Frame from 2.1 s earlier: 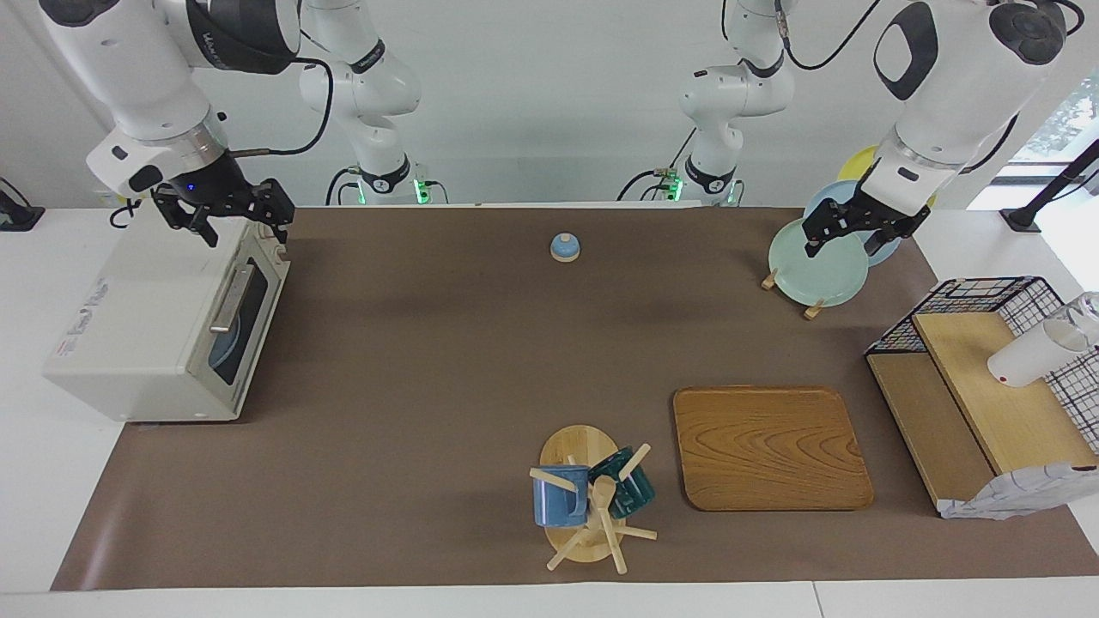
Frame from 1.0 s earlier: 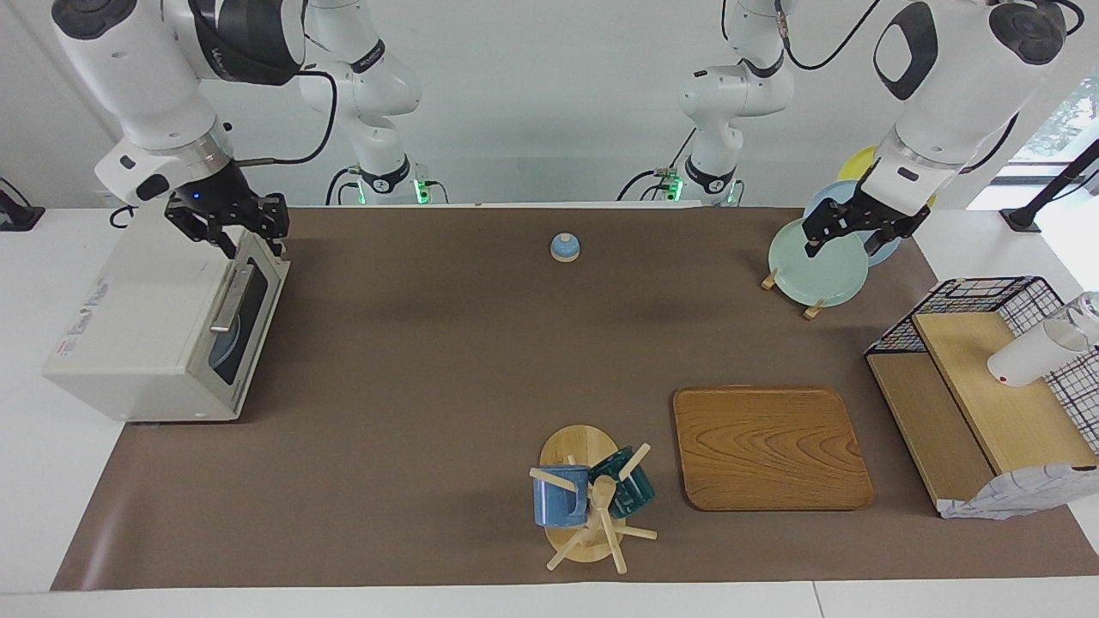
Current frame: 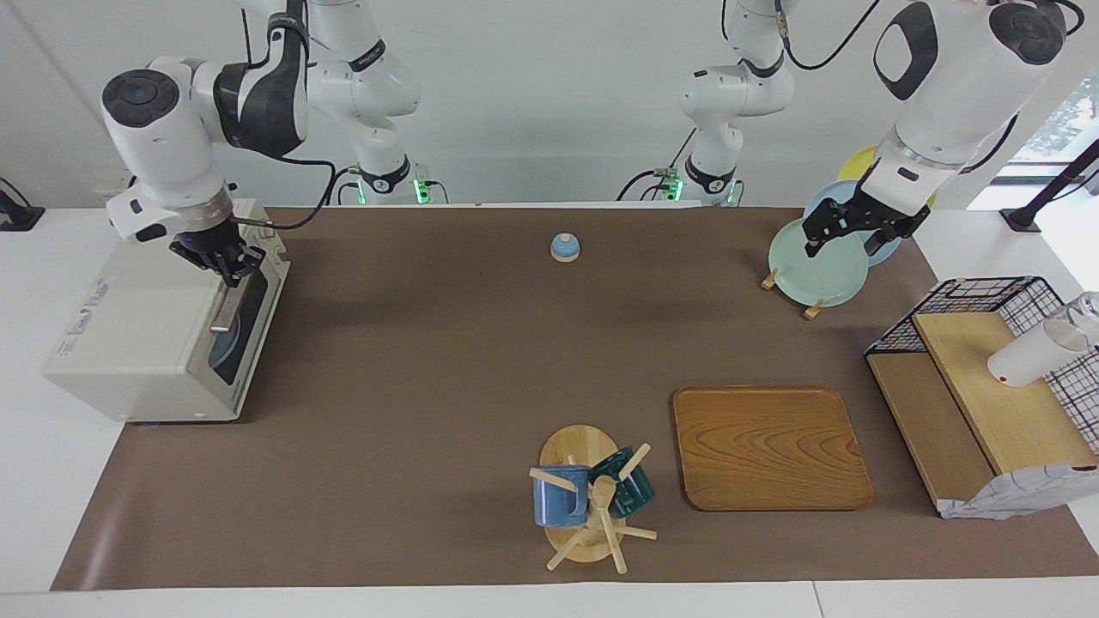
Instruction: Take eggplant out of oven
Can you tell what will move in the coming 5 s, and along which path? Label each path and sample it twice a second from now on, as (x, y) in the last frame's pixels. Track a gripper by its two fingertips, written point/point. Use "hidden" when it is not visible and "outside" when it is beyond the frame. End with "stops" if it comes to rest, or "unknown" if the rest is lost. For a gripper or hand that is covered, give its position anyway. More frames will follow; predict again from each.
oven door: (244, 324) (244, 324) (244, 324) (244, 325) (254, 328) (273, 333) (293, 340) stops
light blue plate: (215, 333) (215, 333) (215, 333) (215, 333) (215, 333) (221, 335) (234, 338) stops
robot's right gripper: (233, 282)/(233, 282) (226, 288)/(227, 288) (229, 291)/(230, 291) (232, 293)/(232, 293) (263, 299)/(263, 299) (315, 329)/(316, 329) (341, 355)/(341, 355) (343, 358)/(344, 358) (343, 361)/(344, 361) (308, 345)/(332, 348) (269, 333)/(296, 339)

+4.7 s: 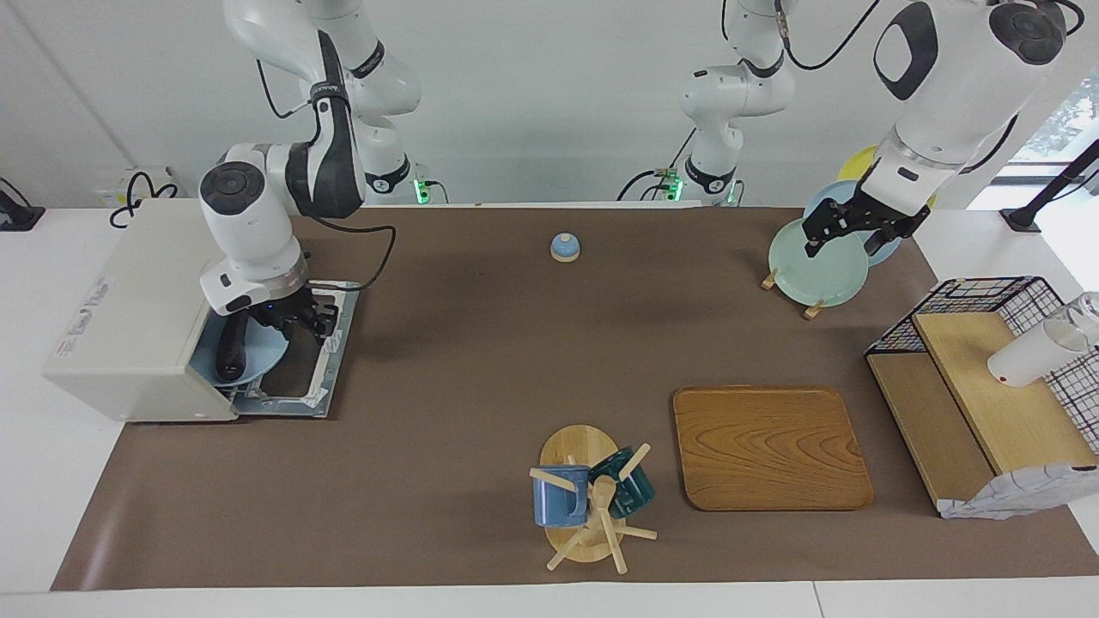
light blue plate: (242, 340) (242, 340) (239, 338) (283, 331) (346, 320) (482, 329) (539, 337) (562, 335) (567, 339) stops
dark purple eggplant: (230, 338) (230, 338) (230, 335) (280, 326) (346, 315) (482, 324) (537, 332) (560, 329) (568, 334) stops
robot's left gripper: (814, 252)/(870, 249) (814, 252)/(869, 249) (814, 252)/(870, 249) (817, 252)/(872, 249) (818, 252)/(873, 249) (823, 255)/(879, 251) (832, 258)/(887, 253) (835, 260)/(890, 256) (832, 266)/(887, 262) (792, 268)/(847, 267) (632, 280)/(682, 276)
robot's right gripper: (289, 336)/(319, 341) (274, 339)/(298, 344) (285, 342)/(288, 342) (311, 331)/(312, 331) (402, 313)/(403, 313) (536, 329)/(538, 329) (590, 335)/(592, 336) (609, 334)/(610, 334) (602, 338)/(619, 341) (468, 326)/(468, 326) (369, 342)/(369, 343)

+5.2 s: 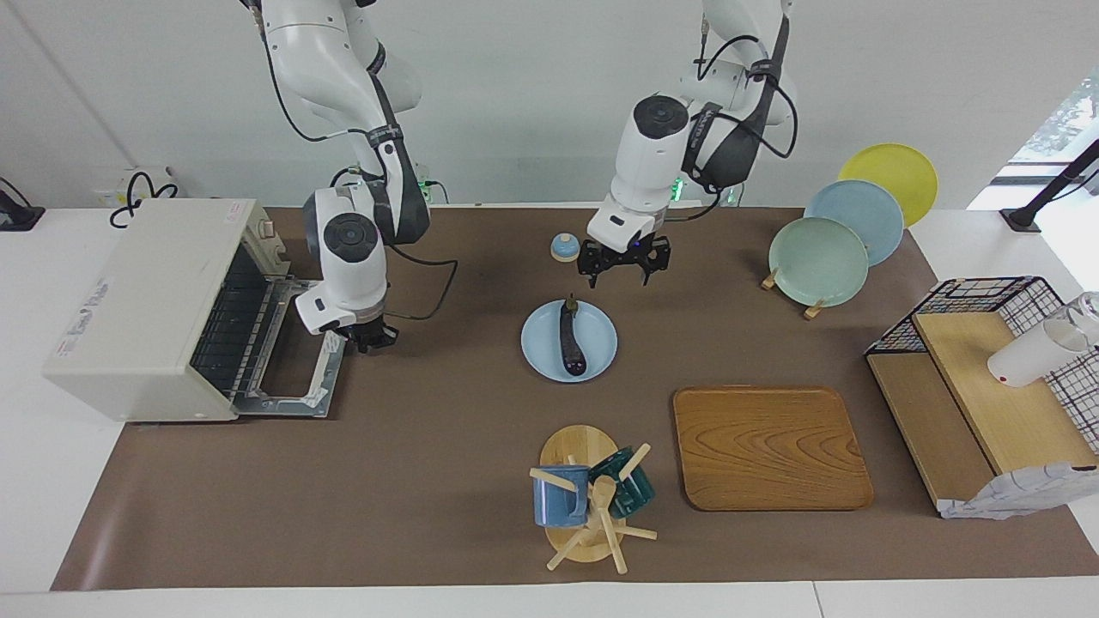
oven door: (299, 347) (299, 347) (299, 347) (284, 337) (258, 330) (245, 325) stops
dark purple eggplant: (570, 336) (570, 336) (570, 342) (570, 342) (570, 342) (570, 342) (570, 342) (570, 343) (571, 344) (597, 349) (686, 364)
robot's left gripper: (595, 287)/(642, 284) (531, 298)/(574, 297) (520, 309)/(562, 308) (534, 315)/(578, 312) (544, 332)/(570, 304) (575, 355)/(571, 318) (587, 366)/(576, 329) (585, 366)/(570, 330) (580, 359)/(575, 346) (595, 363)/(592, 353) (684, 379)/(686, 368)
robot's right gripper: (363, 349)/(363, 349) (355, 349)/(356, 349) (347, 350)/(347, 350) (325, 327)/(325, 327) (254, 298)/(254, 298) (246, 289)/(251, 290) (243, 256)/(271, 259) (228, 242)/(288, 245) (219, 237)/(279, 237) (217, 237)/(277, 237) (208, 241)/(270, 242)

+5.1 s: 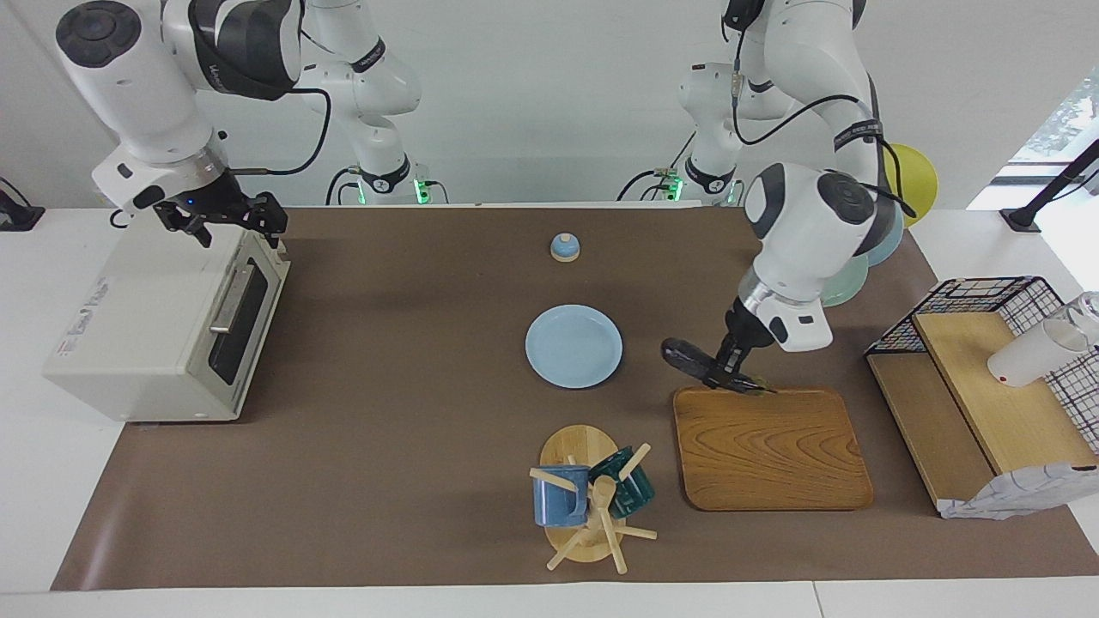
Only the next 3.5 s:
dark purple eggplant: (713, 369) (769, 410) (774, 432) stops
robot's left gripper: (713, 386)/(717, 375) (761, 418)/(771, 412) (767, 436)/(781, 435) (761, 434)/(796, 433) (800, 389)/(854, 386) (821, 284)/(879, 281) (799, 263)/(853, 260) (806, 255)/(859, 251)

